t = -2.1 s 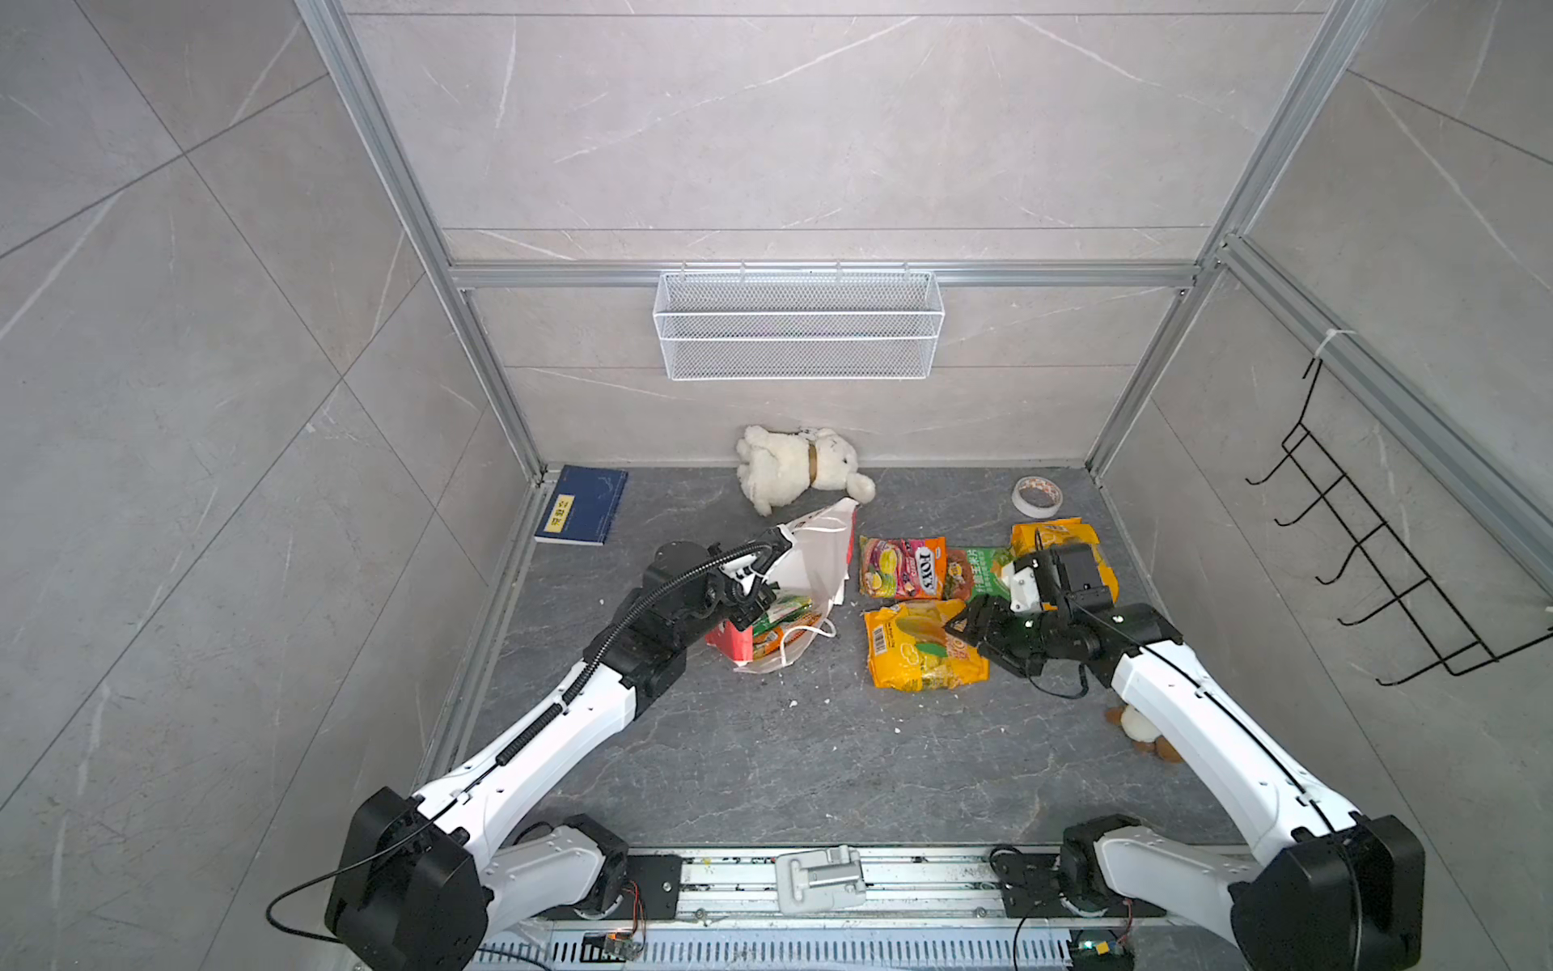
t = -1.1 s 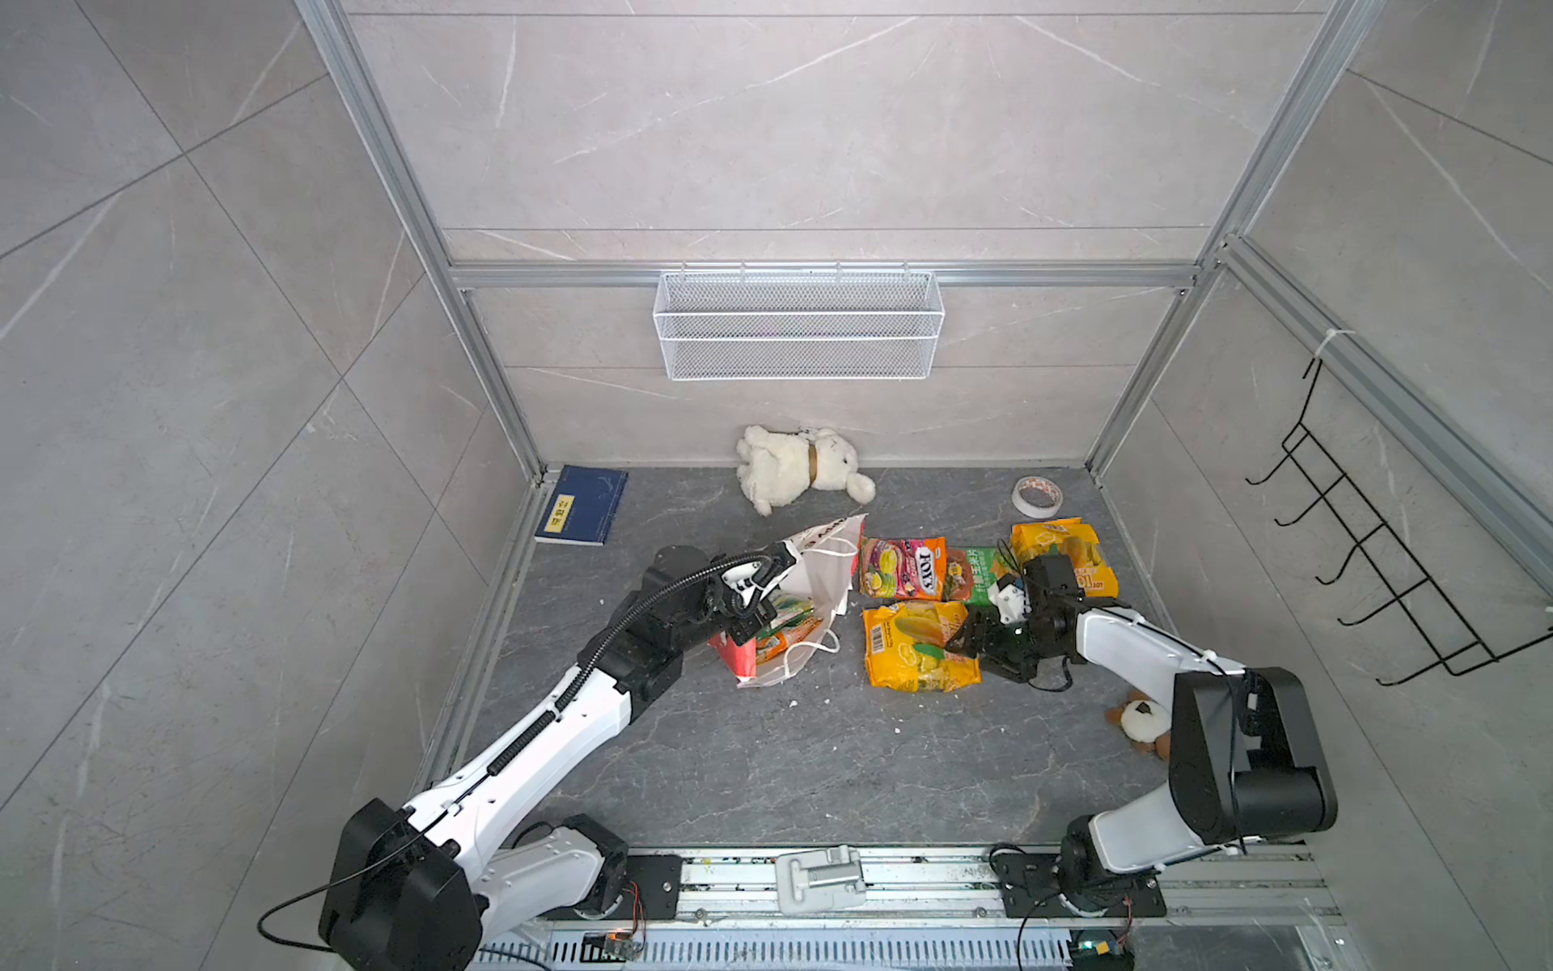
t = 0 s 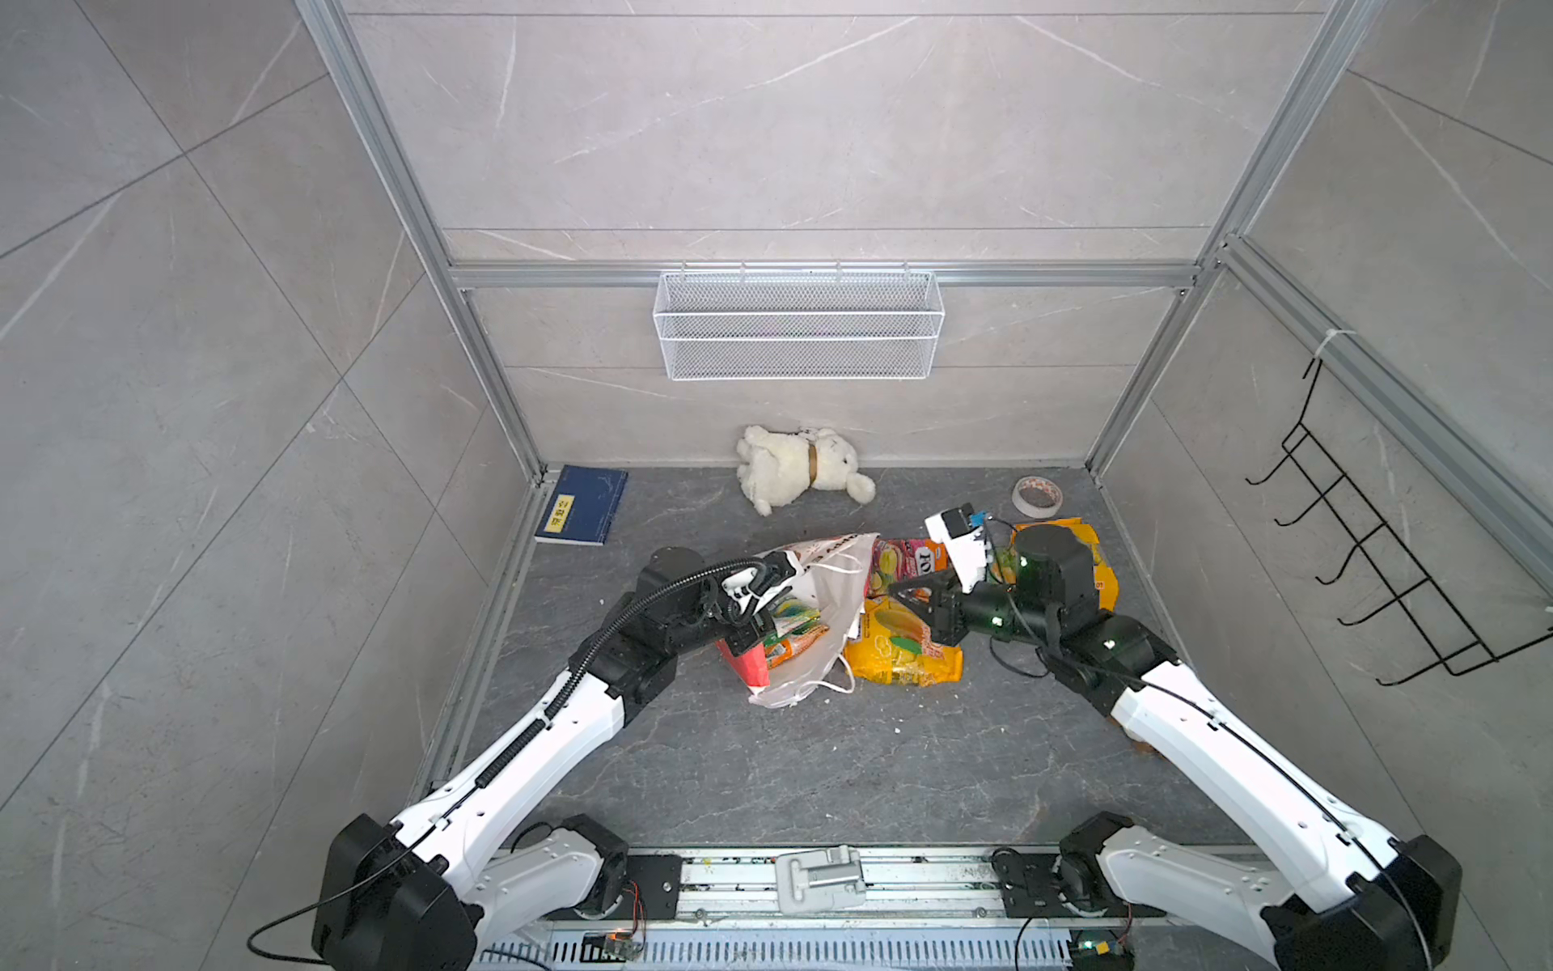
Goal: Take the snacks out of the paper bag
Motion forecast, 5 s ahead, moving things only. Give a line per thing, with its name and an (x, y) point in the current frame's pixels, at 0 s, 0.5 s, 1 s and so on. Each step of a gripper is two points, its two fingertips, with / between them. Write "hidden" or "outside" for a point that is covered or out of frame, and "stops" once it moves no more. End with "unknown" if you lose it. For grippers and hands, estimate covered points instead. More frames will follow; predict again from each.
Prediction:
right gripper: (888, 587)/(910, 614) (811, 644)/(832, 664) (798, 643)/(818, 668) (800, 639)/(816, 664) (802, 635)/(814, 659) (795, 627)/(805, 650) (795, 614)/(805, 638) (799, 607)/(809, 629) (793, 606)/(801, 627) (785, 604)/(792, 623) (780, 602)/(787, 620)

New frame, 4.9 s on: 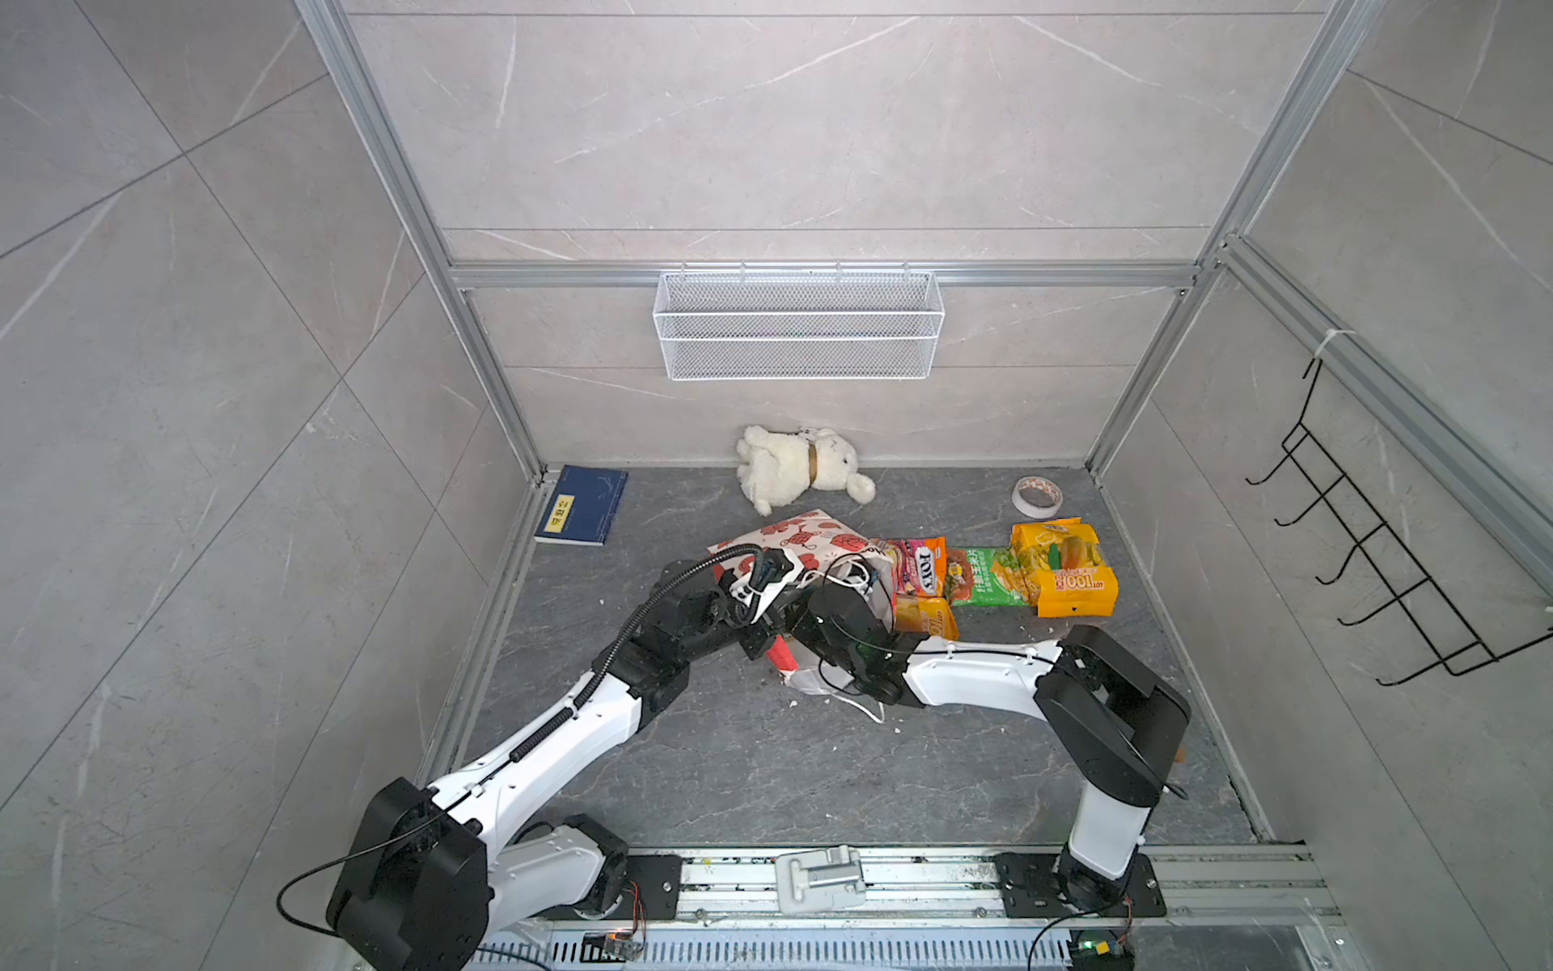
red and white paper bag: (806, 587) (806, 587) (806, 587) (798, 581) (791, 575) (779, 567) (767, 560) stops
green snack packet: (803, 607) (803, 607) (803, 607) (811, 612) (820, 618) (836, 605) (853, 586) (940, 605) (988, 603) (990, 613) (987, 625)
left gripper: (798, 566)/(803, 570) (798, 566)/(803, 570) (798, 566)/(803, 570) (796, 561)/(801, 566) (794, 557)/(799, 562) (788, 549)/(793, 554) (780, 541)/(785, 546) stops
right gripper: (781, 602)/(789, 621) (779, 603)/(785, 617) (779, 604)/(784, 614) (801, 611)/(804, 620) (824, 617)/(826, 627) (843, 602)/(845, 611) (860, 578)/(863, 587) (940, 595)/(947, 603) (998, 595)/(1006, 602) (1002, 604)/(1009, 611) (998, 613)/(1005, 620)

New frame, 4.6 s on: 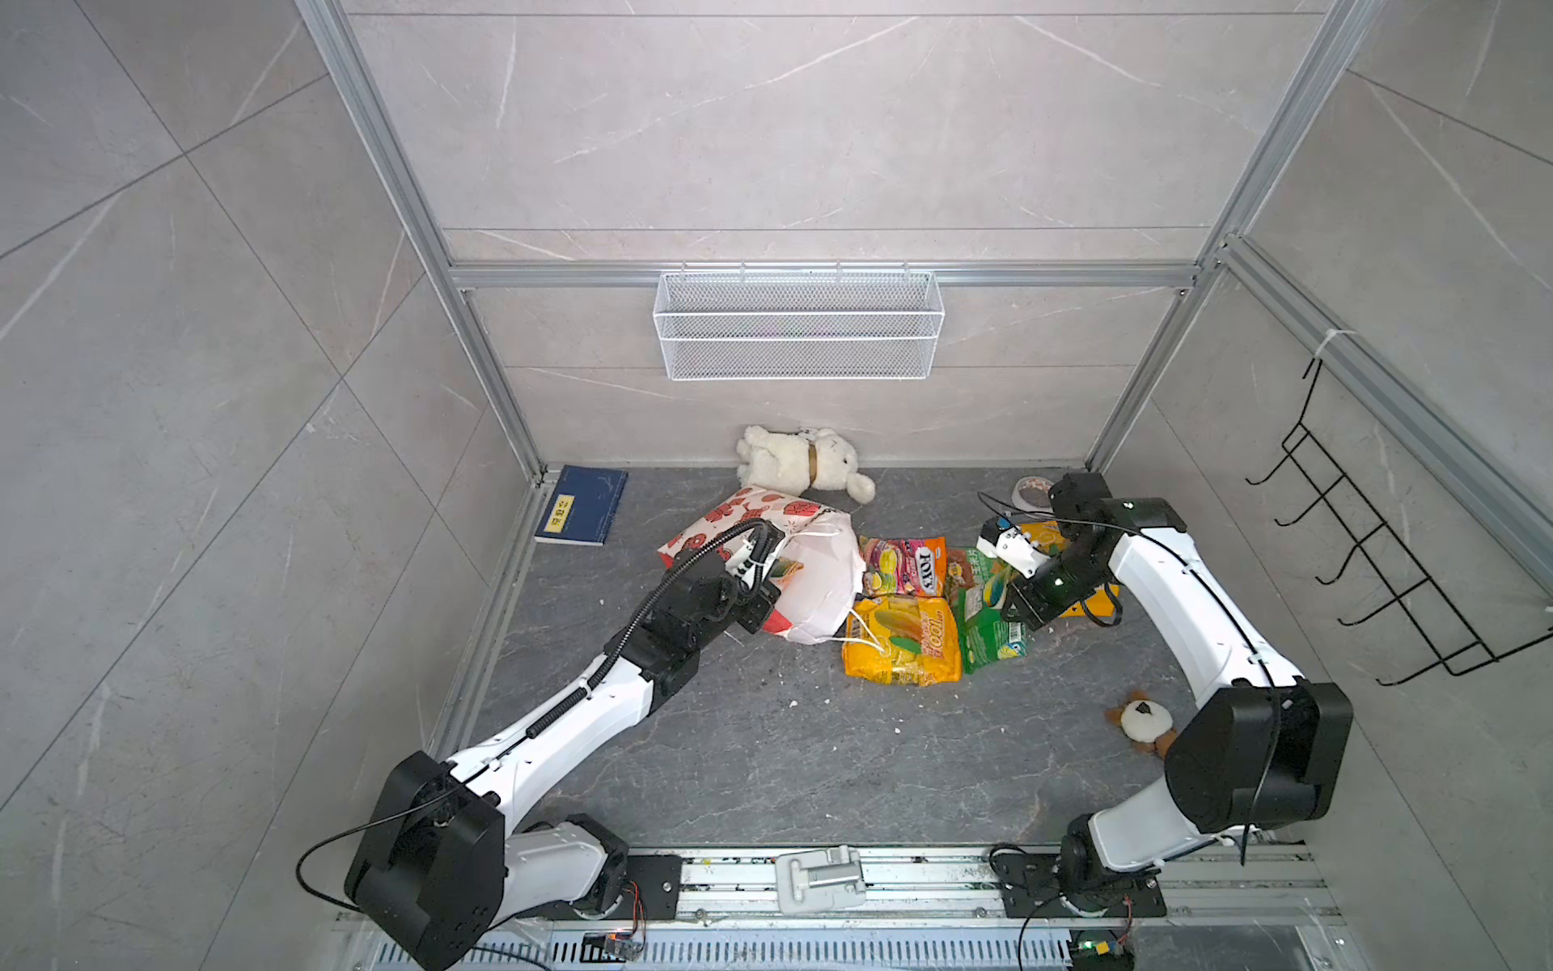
green snack packet: (988, 617) (986, 627) (987, 638) (994, 647) (1001, 651) stops
right gripper: (1000, 607)/(1007, 614) (997, 615)/(1004, 622) (996, 622)/(1004, 629) (1005, 625)/(1012, 632) (1015, 629)/(1024, 635) (1016, 621)/(1034, 630) (1010, 557)/(1030, 571) (961, 538)/(976, 558) (905, 597)/(922, 619) (895, 599)/(911, 621) (876, 596)/(890, 617)

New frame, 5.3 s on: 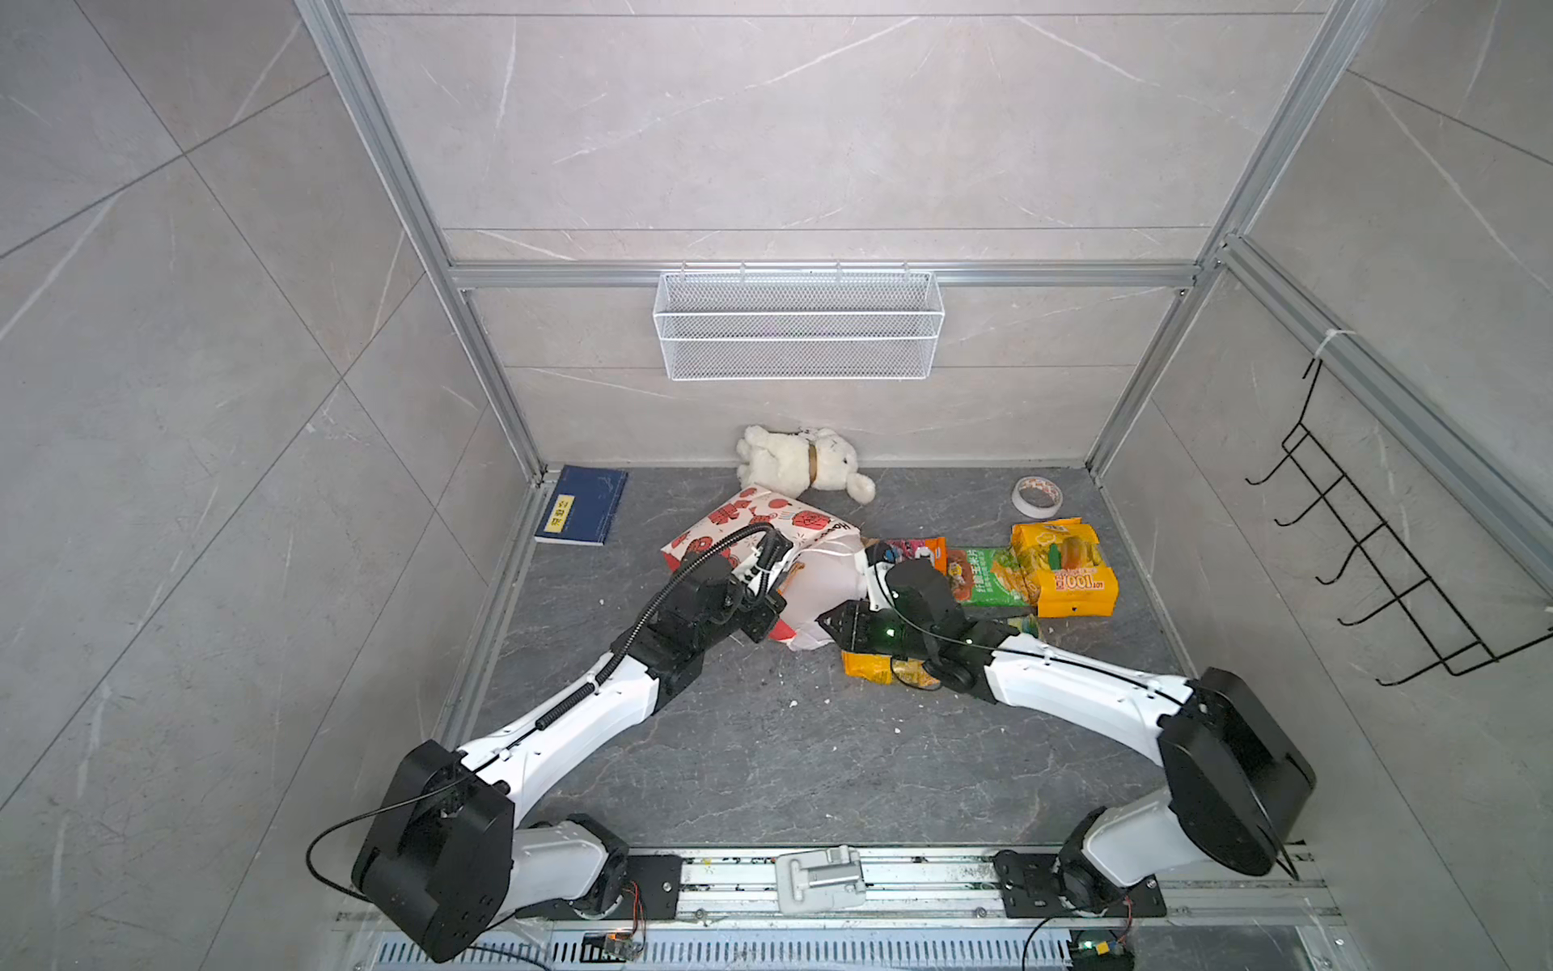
orange snack packet: (779, 578) (779, 578) hidden hidden hidden hidden (789, 585) (797, 592) (809, 591) (842, 536) (930, 483)
left gripper: (789, 539)/(793, 544) (789, 539)/(793, 544) (789, 539)/(793, 544) (786, 538)/(791, 542) (783, 536)/(788, 541) (783, 536)/(787, 541) (785, 538)/(790, 543) (786, 539)/(791, 544) (784, 529)/(789, 534) (769, 490)/(774, 495) (727, 474)/(732, 478)
right gripper: (818, 617)/(832, 636) (791, 600)/(803, 621) (778, 590)/(789, 612) (769, 582)/(777, 603) (761, 578)/(768, 593) (763, 579)/(768, 589) (784, 582)/(789, 591) (807, 583)/(811, 592) (817, 569)/(822, 578) (854, 517)/(859, 524) (937, 463)/(941, 473)

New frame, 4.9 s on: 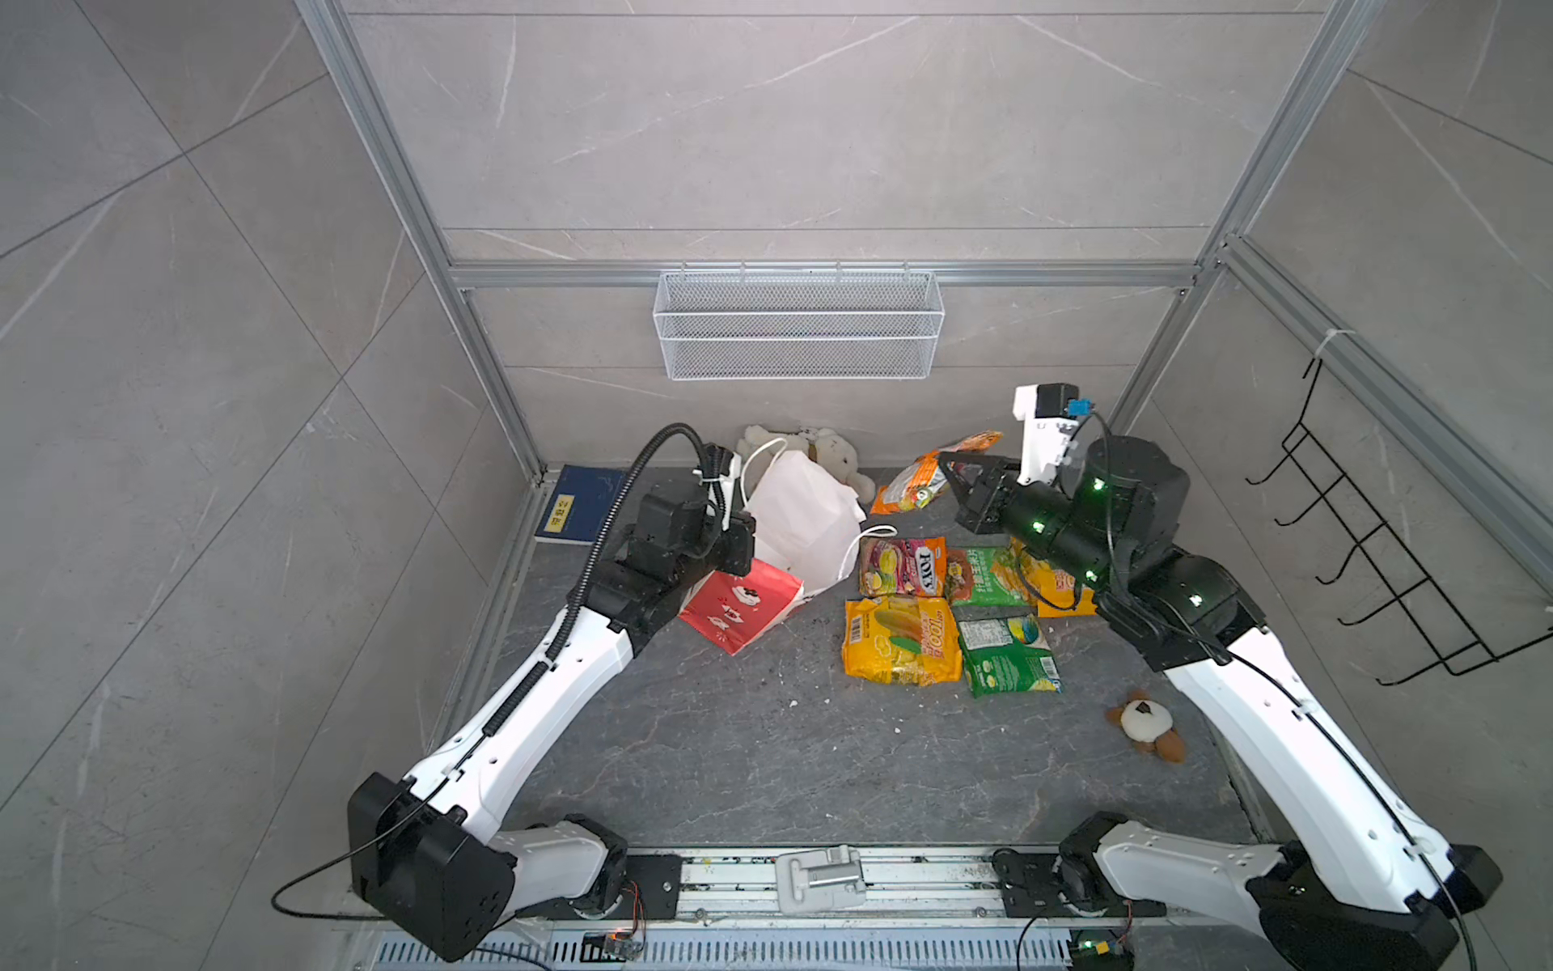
red and white paper bag: (769, 549) (728, 568) (721, 561) (713, 553) stops
orange snack packet: (932, 476) (925, 512) (873, 527) (822, 542) (791, 559) (797, 571) (802, 581) stops
left gripper: (740, 471)/(745, 476) (672, 485)/(679, 488) (665, 484)/(672, 486) (657, 482)/(665, 484) (653, 481)/(660, 483) (647, 479)/(664, 481) (624, 484)/(651, 485) (619, 527)/(644, 537) (628, 560)/(650, 579) (649, 557)/(667, 578) (664, 552)/(677, 576)
right gripper: (939, 456)/(944, 466) (927, 490)/(932, 500) (877, 502)/(882, 510) (826, 513)/(833, 521) (799, 529)/(806, 536) (810, 540)/(820, 547) (817, 547)/(832, 556) (832, 536)/(847, 549) (850, 527)/(865, 543) (864, 529)/(878, 548) (872, 527)/(887, 549)

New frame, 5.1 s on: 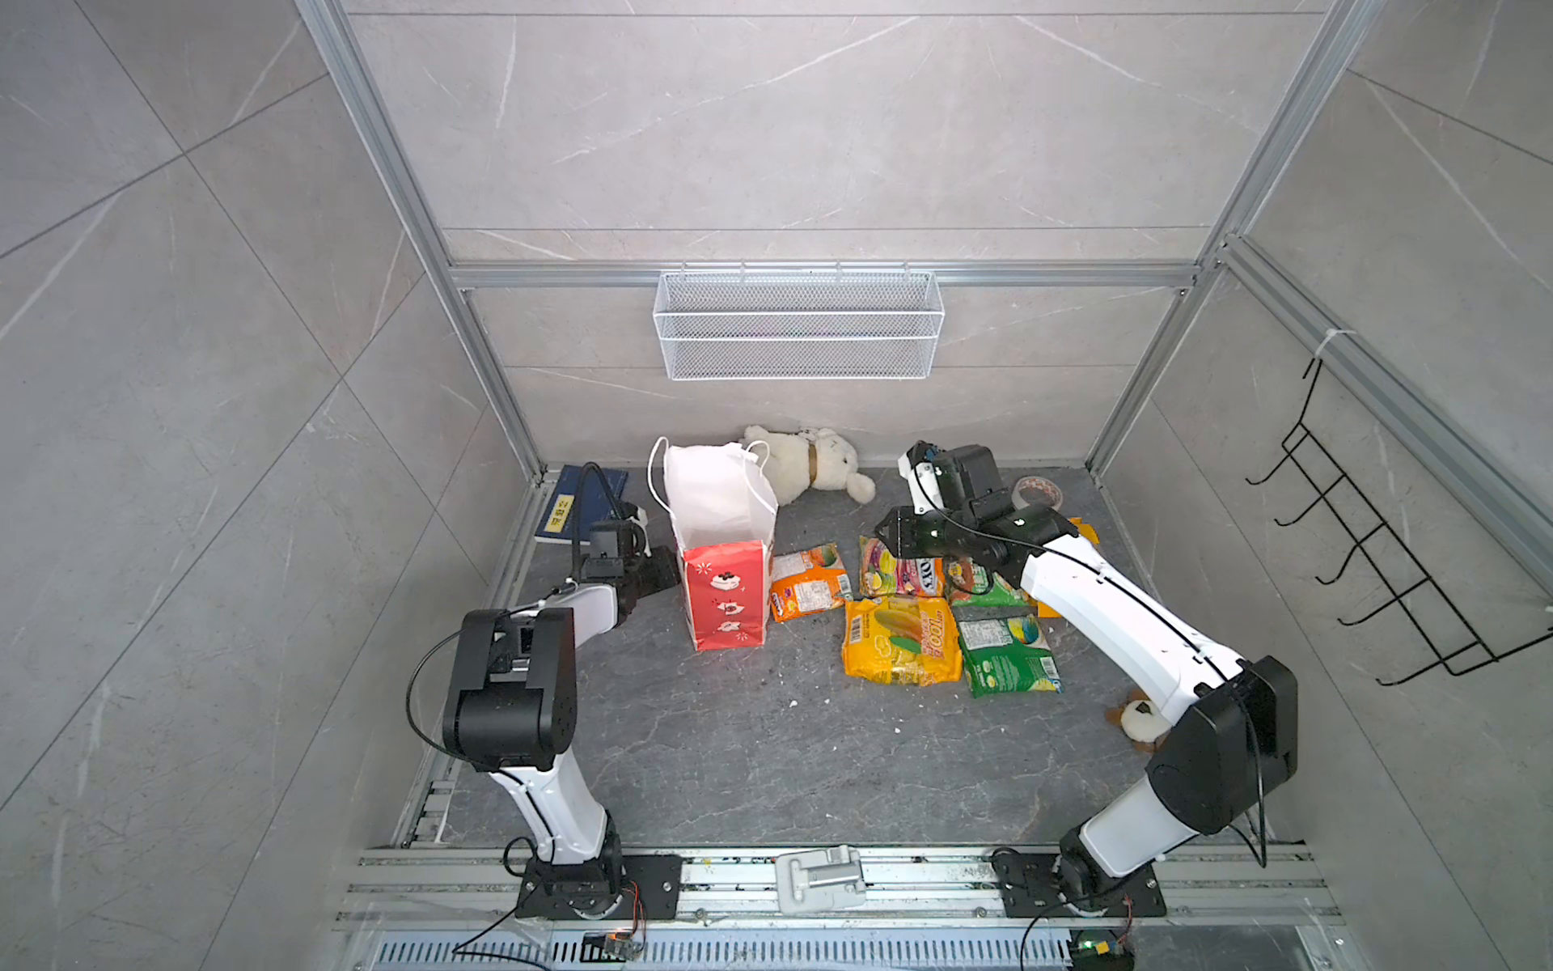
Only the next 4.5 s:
left gripper: (667, 551)/(679, 575) (676, 550)/(686, 575) (683, 547)/(693, 571) (675, 550)/(686, 576) (637, 549)/(653, 572) (628, 611)/(665, 623) (573, 634)/(650, 626) (573, 634)/(650, 626) (563, 617)/(641, 612) (563, 619)/(643, 614)
right gripper: (874, 527)/(888, 549) (879, 530)/(894, 551) (883, 531)/(897, 553) (874, 537)/(888, 559) (904, 539)/(917, 565) (963, 595)/(994, 604) (983, 619)/(1075, 624) (985, 614)/(1075, 619) stops

